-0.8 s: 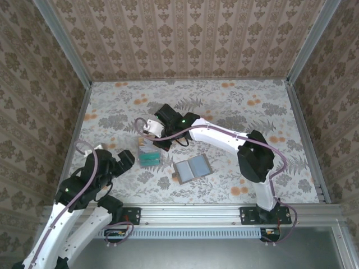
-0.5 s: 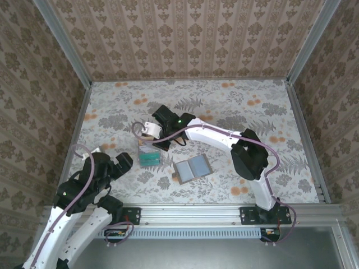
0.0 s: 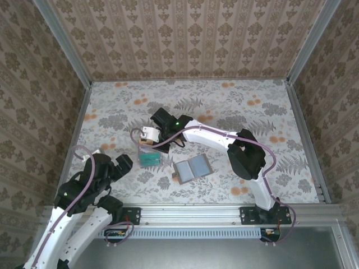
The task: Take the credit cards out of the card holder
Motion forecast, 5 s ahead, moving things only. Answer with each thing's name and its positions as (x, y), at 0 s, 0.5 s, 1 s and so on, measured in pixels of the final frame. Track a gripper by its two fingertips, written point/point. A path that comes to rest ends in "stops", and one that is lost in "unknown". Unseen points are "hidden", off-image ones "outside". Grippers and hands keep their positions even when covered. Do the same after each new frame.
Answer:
robot's left gripper: (110, 173)/(127, 160) (110, 172)/(128, 160) (130, 165)/(147, 155) (161, 167)/(171, 163) (176, 170)/(178, 169) (186, 170)/(186, 170) (171, 153)/(183, 151) (107, 140)/(127, 131) (93, 148)/(113, 141) (99, 133)/(118, 128) (105, 129)/(124, 127)
robot's right gripper: (154, 147)/(154, 146) (153, 147)/(154, 142) (177, 135)/(180, 132) (204, 157)/(207, 155) (205, 163)/(209, 162) (206, 167)/(210, 166) (212, 152)/(219, 152) (235, 131)/(257, 133) (248, 127)/(269, 130) (246, 123)/(265, 125) (242, 123)/(262, 124)

